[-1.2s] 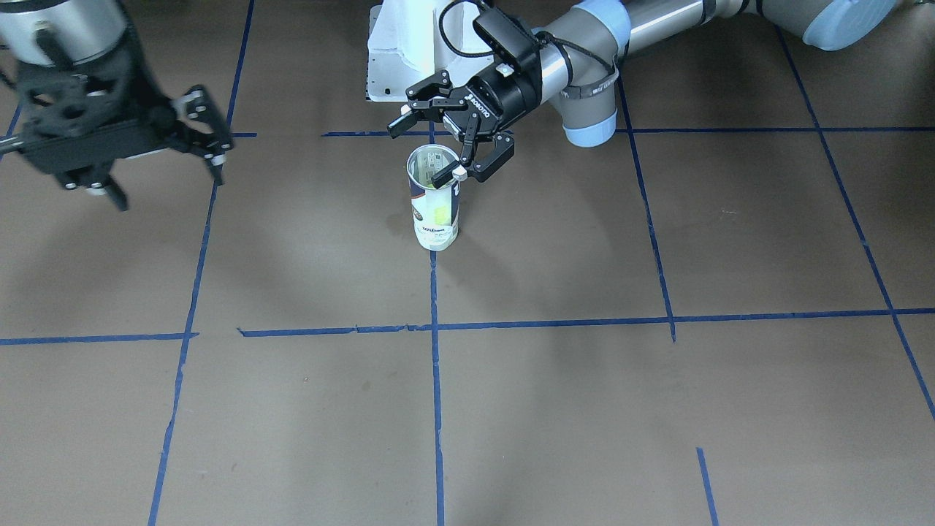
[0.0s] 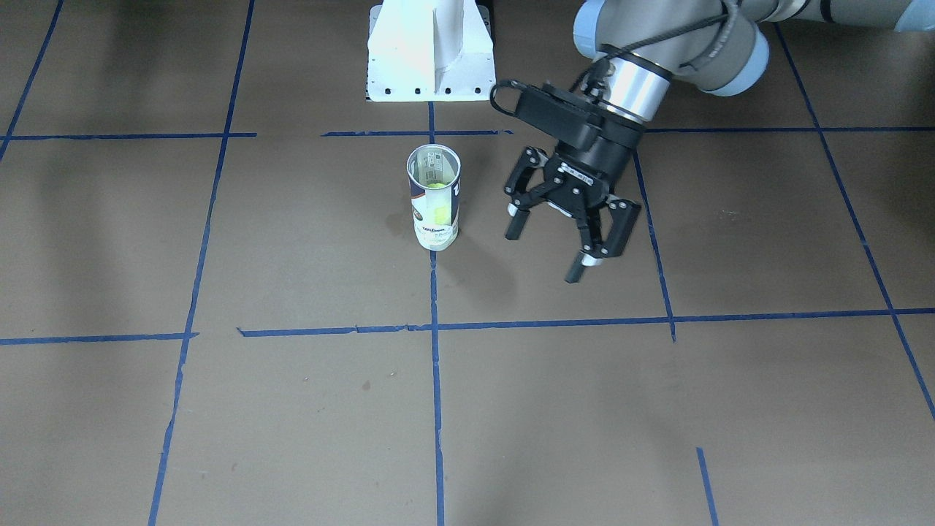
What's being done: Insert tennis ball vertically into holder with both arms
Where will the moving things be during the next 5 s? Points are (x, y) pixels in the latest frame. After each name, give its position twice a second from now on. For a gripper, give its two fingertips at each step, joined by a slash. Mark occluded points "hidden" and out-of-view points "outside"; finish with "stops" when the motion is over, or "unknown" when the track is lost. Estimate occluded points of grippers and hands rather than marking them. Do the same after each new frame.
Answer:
robot's left gripper: (575, 286)/(518, 247) (718, 337)/(653, 297) (896, 327)/(808, 287) outside outside outside/(932, 185) stops

